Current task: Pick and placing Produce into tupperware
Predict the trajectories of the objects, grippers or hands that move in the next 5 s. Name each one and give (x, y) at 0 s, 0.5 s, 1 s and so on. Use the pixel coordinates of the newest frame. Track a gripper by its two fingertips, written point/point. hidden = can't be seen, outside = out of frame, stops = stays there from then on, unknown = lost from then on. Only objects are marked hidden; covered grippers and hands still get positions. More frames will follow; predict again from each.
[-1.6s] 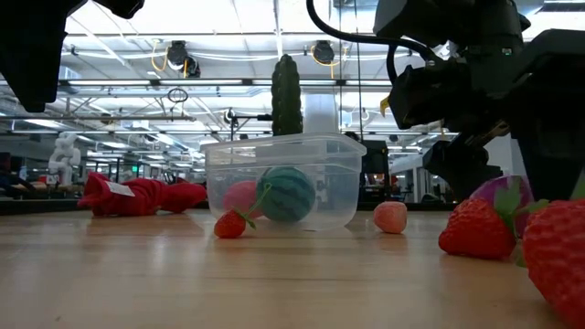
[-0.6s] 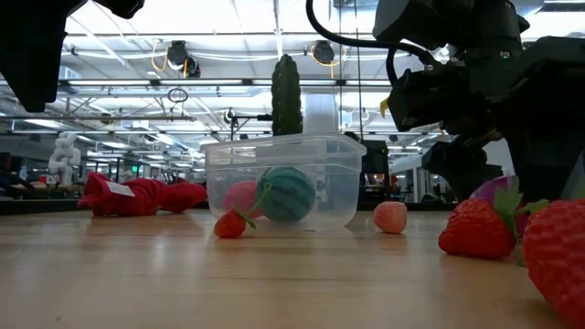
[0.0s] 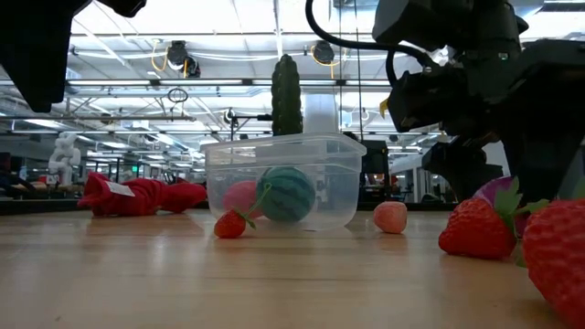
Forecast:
purple striped toy onion: (510, 209) (512, 209) (514, 209) (509, 200) (486, 157) (424, 67) (330, 17) (314, 79) (317, 109) (324, 140) (317, 138)
robot's left gripper: (41, 113)/(50, 104) (42, 113)/(51, 104) (41, 113)/(51, 104) (42, 113)/(51, 104) (41, 113)/(51, 104) (34, 111)/(43, 109) (32, 111)/(41, 110) (29, 109)/(38, 112) (29, 109)/(38, 112) stops
robot's right gripper: (532, 248)/(485, 256) (528, 249)/(489, 256) (523, 248)/(487, 255) (522, 245)/(487, 252) (487, 194)/(462, 212) (410, 67)/(391, 112) (304, 1)/(300, 36) (283, 81)/(287, 107) (302, 116)/(305, 139) (300, 150)/(304, 168) (296, 149)/(299, 168)

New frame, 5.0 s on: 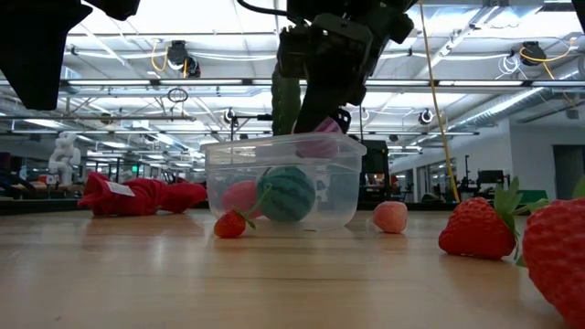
purple striped toy onion: (317, 138) (318, 138) (321, 150) (329, 198) stops
robot's left gripper: (32, 110)/(43, 112) (32, 110)/(43, 112) (32, 110)/(43, 112) (32, 110)/(43, 112) (32, 110)/(43, 112) (29, 110)/(42, 112) (29, 110)/(44, 111) (29, 110)/(44, 111) (26, 110)/(39, 111) (24, 109)/(36, 112) outside/(4, 110)
robot's right gripper: (296, 149)/(299, 168) (298, 150)/(300, 168) (299, 150)/(300, 168) (299, 149)/(300, 168) (293, 87)/(291, 115) (403, 39)/(379, 80) (433, 152)/(416, 178) (406, 145)/(396, 177) (440, 148)/(426, 180) outside/(409, 41) (426, 131)/(412, 147)

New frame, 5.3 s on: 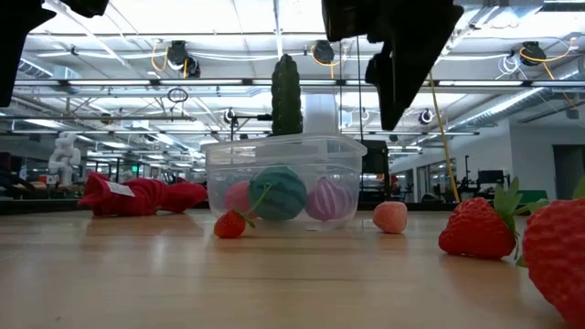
small peach-colored fruit: (390, 217) (390, 217) (390, 217) (390, 217) (390, 217) (391, 217) (392, 217) (392, 215) (393, 212) (401, 120) (342, 60)
robot's right gripper: (399, 128)/(389, 147) (399, 187)/(396, 198) (392, 212)/(392, 220) (384, 220)/(387, 226) (377, 219)/(381, 224) (393, 244)/(398, 247) (388, 243)/(393, 246) (386, 243)/(390, 246) (384, 233)/(386, 236) (408, 160)/(409, 168) (327, 42)/(327, 56)

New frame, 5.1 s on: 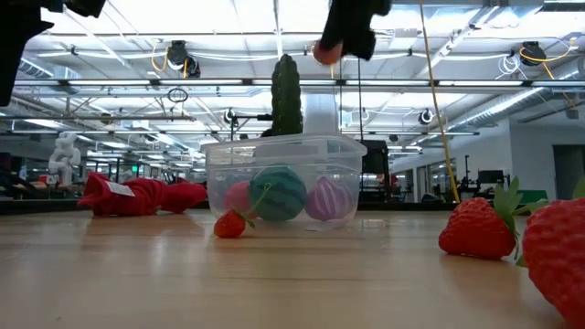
small peach-colored fruit: (327, 51) (321, 88) (315, 124) (315, 142) (314, 174) (310, 211) stops
robot's left gripper: outside outside outside outside outside outside/(16, 108) (82, 96)/(102, 51) (183, 115)/(239, 62) (215, 160)/(265, 128) (208, 202)/(249, 188) (223, 208)/(256, 206)
robot's right gripper: (323, 64)/(324, 76) (314, 130)/(316, 139) (314, 145)/(314, 153) (317, 169)/(317, 175) (310, 165)/(309, 174) (292, 37)/(286, 56) outside outside outside outside outside

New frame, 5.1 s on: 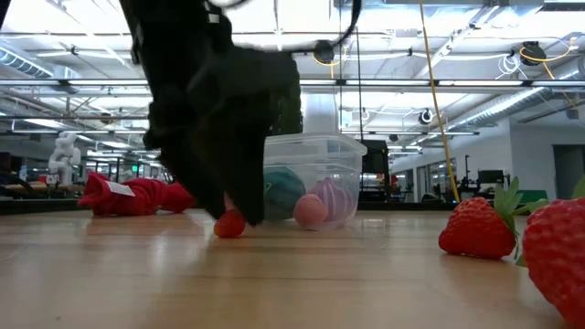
small red strawberry: (231, 224) (231, 224) (231, 224) (226, 225) (211, 205) (182, 97) (203, 19) (249, 55) (278, 112) (291, 134) (292, 144)
robot's left gripper: (223, 220)/(254, 223) (223, 234)/(254, 241) (230, 236)/(250, 240) (232, 235)/(246, 237) (226, 214)/(239, 212) (182, 106)/(193, 91) (203, 19)/(211, 5) (254, 64)/(261, 56) (282, 119)/(289, 113) (294, 143)/(302, 138) (294, 155)/(302, 152)

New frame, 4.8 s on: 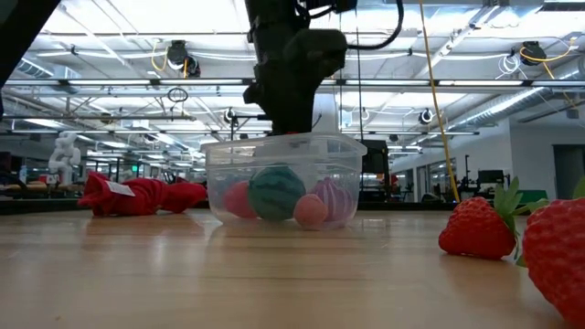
small red strawberry: (293, 140) (291, 151) (292, 165) hidden hidden hidden hidden hidden hidden hidden hidden
robot's left gripper: (298, 146)/(307, 142) (295, 161)/(304, 158) (294, 170)/(304, 167) (291, 172)/(307, 167) (287, 100)/(303, 86) (193, 9)/outside (167, 21)/(182, 6) (157, 8)/outside outside outside outside
robot's right gripper: outside outside outside outside outside outside outside outside/(568, 41) outside outside outside

